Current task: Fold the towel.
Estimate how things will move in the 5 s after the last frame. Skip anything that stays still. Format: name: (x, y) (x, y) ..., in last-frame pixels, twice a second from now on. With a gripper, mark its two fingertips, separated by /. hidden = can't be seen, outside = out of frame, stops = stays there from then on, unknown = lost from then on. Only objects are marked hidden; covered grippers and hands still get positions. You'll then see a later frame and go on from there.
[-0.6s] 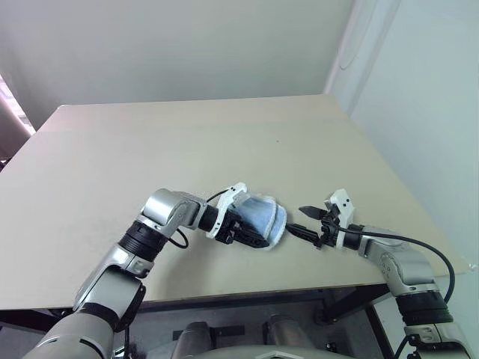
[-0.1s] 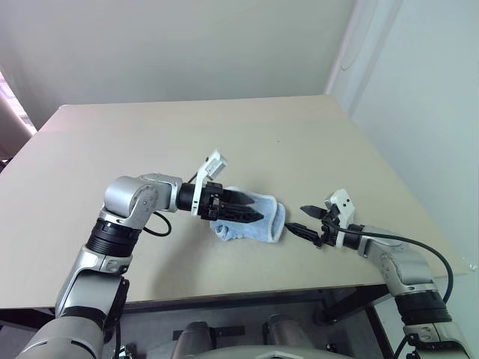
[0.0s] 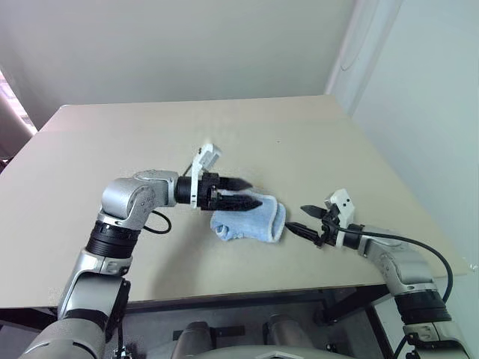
left gripper: (252, 185)/(263, 203) (258, 196)/(264, 219) (263, 207)/(265, 235) (262, 203)/(263, 230) (261, 198)/(266, 219) (266, 207)/(267, 213) (265, 213)/(267, 221) (247, 193)/(252, 213) (220, 201)/(224, 222) (217, 202)/(223, 223) (215, 200)/(221, 221)
right gripper: (300, 208)/(284, 224) (303, 206)/(288, 222) (305, 204)/(291, 221) (306, 202)/(292, 220) (306, 200)/(291, 218) (305, 201)/(291, 218) (302, 205)/(288, 219) (295, 208)/(285, 215) (277, 221)/(281, 224) (256, 219)/(262, 222) (249, 210)/(254, 213)

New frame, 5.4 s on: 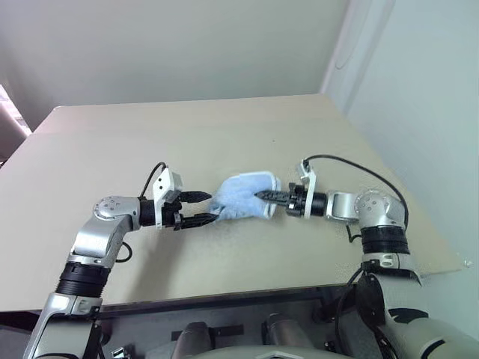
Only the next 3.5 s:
light blue towel: (245, 196) (301, 163) (335, 166) (338, 171) (341, 173) (351, 175) (349, 173) (346, 172)
left gripper: (212, 196)/(219, 216) (208, 192)/(216, 211) (208, 191)/(217, 209) (208, 192)/(217, 210) (208, 192)/(216, 210) (205, 191)/(213, 209) (201, 186)/(210, 201) (196, 182)/(207, 197)
right gripper: (254, 194)/(257, 197) (307, 164)/(309, 167) (339, 170)/(340, 174) (341, 175)/(343, 179) (342, 176)/(344, 185) (357, 174)/(358, 192) (357, 175)/(356, 187) (324, 165)/(310, 192)

